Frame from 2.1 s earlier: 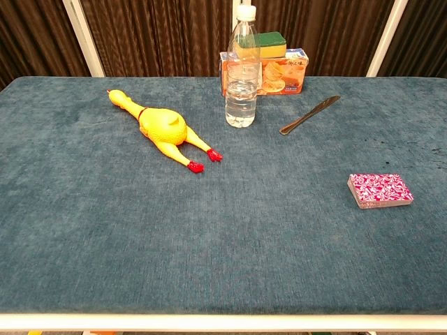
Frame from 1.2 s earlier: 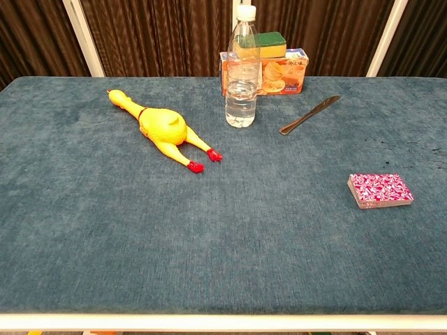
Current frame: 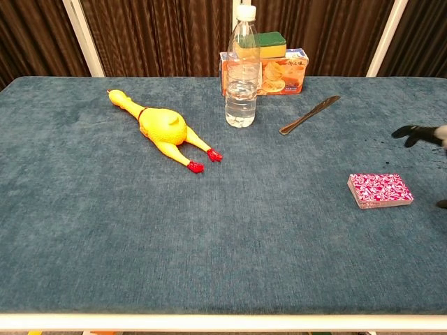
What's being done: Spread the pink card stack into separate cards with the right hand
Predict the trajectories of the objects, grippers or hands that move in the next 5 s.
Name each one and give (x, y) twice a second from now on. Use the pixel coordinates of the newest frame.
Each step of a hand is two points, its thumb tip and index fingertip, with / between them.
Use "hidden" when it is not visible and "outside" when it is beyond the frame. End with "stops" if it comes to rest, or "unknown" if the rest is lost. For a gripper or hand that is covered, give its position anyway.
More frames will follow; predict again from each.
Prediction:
pink patterned card packet: (380, 188) (380, 188) (380, 188) (380, 188) (380, 189) (380, 189) (380, 190) (380, 189) (378, 184) (359, 166) (324, 151)
five-fingered robot hand: (438, 204)/(393, 136) (404, 204)/(369, 156) (392, 206)/(362, 165) (388, 208)/(361, 171) (387, 208)/(362, 175) (387, 207)/(363, 174) (386, 207)/(363, 176) (386, 206)/(364, 175) (383, 200)/(362, 169) (364, 182)/(343, 152) (329, 167)/(309, 139)

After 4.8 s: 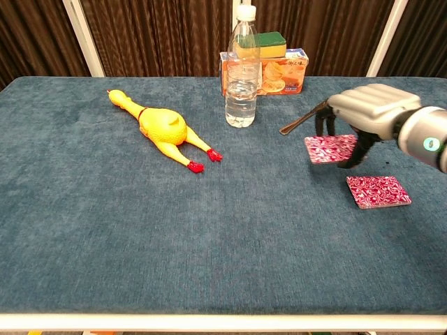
pink patterned card packet: (334, 149) (309, 154) (307, 160) stops
five-fingered robot hand: (339, 165)/(319, 136) (314, 168)/(295, 142) (312, 174)/(294, 149) (313, 170)/(289, 137) (362, 171)/(330, 135) (399, 204)/(360, 165) (391, 205)/(358, 170) (388, 207)/(359, 175) stops

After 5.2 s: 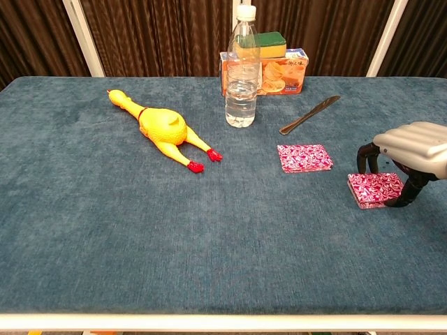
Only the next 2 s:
pink patterned card packet: (379, 188) (384, 163) (381, 151) (368, 155) (366, 155)
five-fingered robot hand: (386, 203)/(362, 174) (390, 178)/(368, 150) (384, 165)/(365, 139) (372, 166)/(350, 138) (372, 165)/(344, 131)

